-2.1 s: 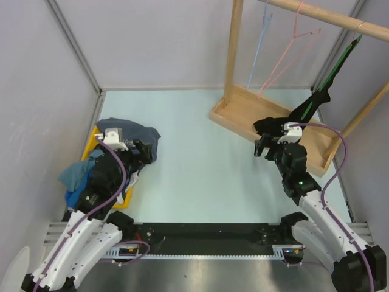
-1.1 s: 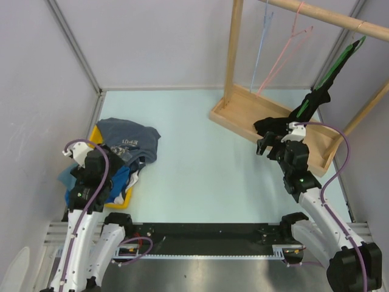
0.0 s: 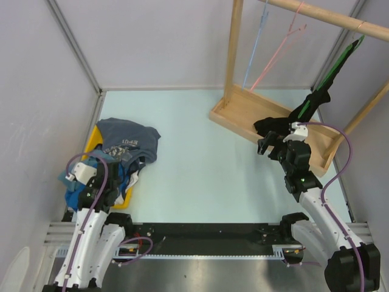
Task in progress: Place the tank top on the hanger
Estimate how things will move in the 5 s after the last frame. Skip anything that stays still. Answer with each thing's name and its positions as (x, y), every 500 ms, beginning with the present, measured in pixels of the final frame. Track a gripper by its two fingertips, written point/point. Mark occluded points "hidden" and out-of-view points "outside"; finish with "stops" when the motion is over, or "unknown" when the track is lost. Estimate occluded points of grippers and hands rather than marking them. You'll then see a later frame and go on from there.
blue tank top: (94, 186) (105, 161) (124, 140) (186, 128) (224, 141) (215, 164) stops
pink wire hanger: (282, 51) (285, 53) (285, 52) (286, 53) (285, 53) (288, 54) (287, 54) (282, 52) (286, 53) (284, 54) (275, 79)
robot's left gripper: (110, 183)/(111, 182) (95, 152)/(95, 152) (108, 93)/(108, 93) (192, 66)/(192, 66) (190, 138)/(190, 138) (157, 143)/(177, 143) (156, 140)/(176, 143) (160, 131)/(179, 137) (160, 135)/(180, 141) stops
robot's right gripper: (259, 140)/(279, 144) (259, 141)/(278, 145) (258, 137)/(278, 141) (259, 138)/(279, 141) (261, 139)/(281, 143) (249, 146)/(269, 147) (215, 134)/(236, 126) (264, 48)/(284, 54) (271, 53)/(277, 56) (280, 50)/(280, 50) (266, 75)/(266, 75)

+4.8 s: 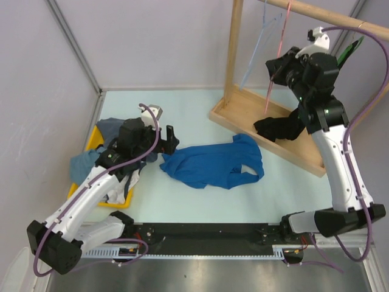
blue tank top: (215, 164) (215, 164) (215, 164) (214, 163) (209, 160) (204, 159) (200, 157) (199, 157) (199, 157) (199, 156) (196, 153)
pink wire hanger: (278, 60) (268, 125) (267, 150) (265, 155) (258, 157) (251, 163) (256, 163) (257, 163) (258, 164) (258, 164) (244, 165)
robot's left gripper: (159, 135)/(178, 141) (178, 146)/(198, 156) (204, 175)/(222, 183) (197, 175)/(211, 180) (188, 168)/(188, 168) (169, 142)/(189, 146) (206, 175)/(221, 185) (215, 179)/(228, 189) (223, 177)/(232, 183) (225, 180)/(225, 181) (202, 141)/(202, 141)
robot's right gripper: (269, 62)/(269, 62) (260, 126)/(260, 126) (260, 154)/(260, 154) (258, 156)/(258, 156) (252, 157)/(252, 157) (244, 166)/(244, 166) (248, 164)/(248, 164) (252, 164)/(252, 164) (252, 165)/(252, 165) (252, 165)/(252, 165) (244, 170)/(244, 170)

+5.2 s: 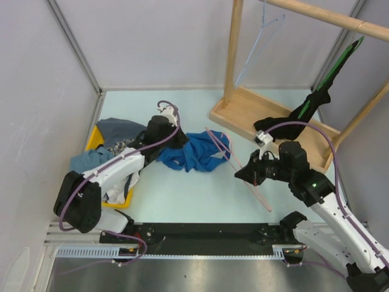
blue tank top: (194, 151) (185, 148) (185, 151) (186, 154) (186, 157) (186, 158) (186, 159) (186, 161) (186, 164) (186, 166) (184, 169)
pink wire hanger: (236, 165) (219, 174) (215, 172) (213, 168) (212, 166) (211, 165) (212, 164) (212, 166) (214, 166) (213, 164) (209, 168)
robot's left gripper: (188, 139)/(188, 139) (176, 135)/(176, 135) (183, 139)/(183, 139) (190, 137)/(190, 137) (177, 133)/(189, 140) (167, 130)/(181, 143) (176, 127)/(187, 147) (185, 135)/(191, 157) (189, 144)/(192, 158) (188, 149)/(190, 155) (185, 155)/(187, 161)
robot's right gripper: (235, 174)/(235, 174) (221, 186)/(221, 186) (212, 182)/(212, 182) (211, 175)/(211, 175) (215, 176)/(215, 176) (218, 173)/(218, 173) (219, 177)/(219, 177) (220, 177)/(220, 177) (220, 175)/(220, 175) (221, 166)/(221, 165) (226, 155)/(230, 144)

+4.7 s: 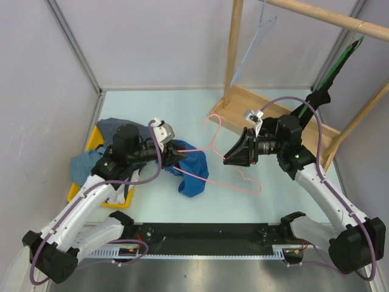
blue tank top: (186, 167) (182, 171) (181, 170) (179, 166) (177, 164) (176, 162) (175, 162) (175, 161) (178, 159) (187, 162) (193, 169)
pink wire hanger: (212, 163) (207, 172) (205, 154) (194, 134) (191, 128) (189, 124) (188, 124) (188, 125) (190, 128) (198, 137) (205, 146)
robot's left gripper: (185, 150)/(188, 156) (182, 152)/(185, 157) (174, 144)/(179, 149) (161, 134)/(168, 137) (157, 130)/(163, 132) (154, 129)/(160, 131) (152, 129)/(159, 131) (152, 130)/(159, 132) (151, 131)/(158, 132) (162, 136)/(169, 138) (173, 146)/(179, 149)
robot's right gripper: (224, 161)/(224, 157) (230, 149)/(237, 136) (219, 159)/(229, 146) (223, 152)/(237, 143) (184, 201)/(194, 194) (169, 199)/(181, 196) (160, 189)/(174, 186) (166, 174)/(175, 173) (191, 167)/(191, 167) (224, 168)/(225, 168) (217, 188)/(229, 187)

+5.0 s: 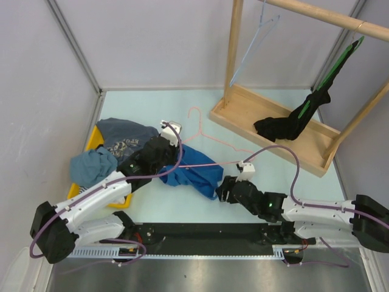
blue tank top: (193, 170) (193, 170) (193, 170) (191, 168) (195, 165) (200, 163) (203, 163) (207, 163) (211, 164) (212, 166) (212, 167)
robot's left gripper: (173, 147)/(179, 149) (173, 147)/(180, 150) (174, 148)/(180, 150) (172, 146)/(178, 148) (169, 142)/(175, 145) (168, 141)/(175, 144) (167, 140)/(174, 144) (169, 140)/(176, 144) (169, 140)/(175, 143) (171, 142)/(178, 145) (175, 145)/(181, 149)
robot's right gripper: (217, 189)/(228, 188) (209, 197)/(221, 196) (209, 190)/(221, 190) (216, 189)/(216, 189) (241, 173)/(241, 173) (254, 162)/(254, 162) (258, 162)/(258, 162) (261, 158)/(261, 158) (263, 154)/(263, 154) (262, 156)/(262, 156) (257, 149)/(257, 149)

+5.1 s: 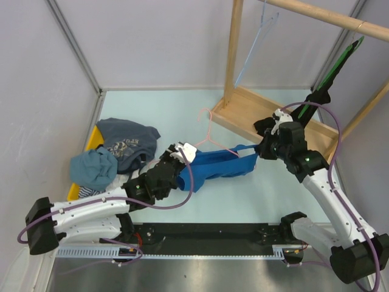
blue tank top: (212, 167) (209, 167) (206, 168) (206, 168) (202, 172) (200, 174) (202, 176) (205, 174) (216, 167) (235, 154) (247, 133)
pink wire hanger: (208, 151) (204, 149) (203, 151) (205, 154) (206, 159) (205, 163) (207, 163) (217, 157) (245, 146) (275, 130) (275, 96)
robot's left gripper: (175, 145)/(181, 149) (173, 145)/(180, 148) (171, 148)/(178, 150) (175, 148)/(182, 151) (176, 147)/(182, 151) (172, 146)/(178, 150) (169, 142)/(186, 154) (175, 140)/(194, 158) (154, 125)/(176, 134) (144, 127)/(164, 132) (141, 128)/(162, 132)
robot's right gripper: (257, 149)/(257, 149) (240, 149)/(240, 149) (230, 151)/(239, 150) (234, 147)/(249, 140) (228, 163)/(236, 151) (228, 173)/(230, 168) (230, 173)/(230, 172) (234, 166)/(234, 166) (252, 160)/(252, 160) (278, 147)/(279, 147) (279, 114)/(279, 114)

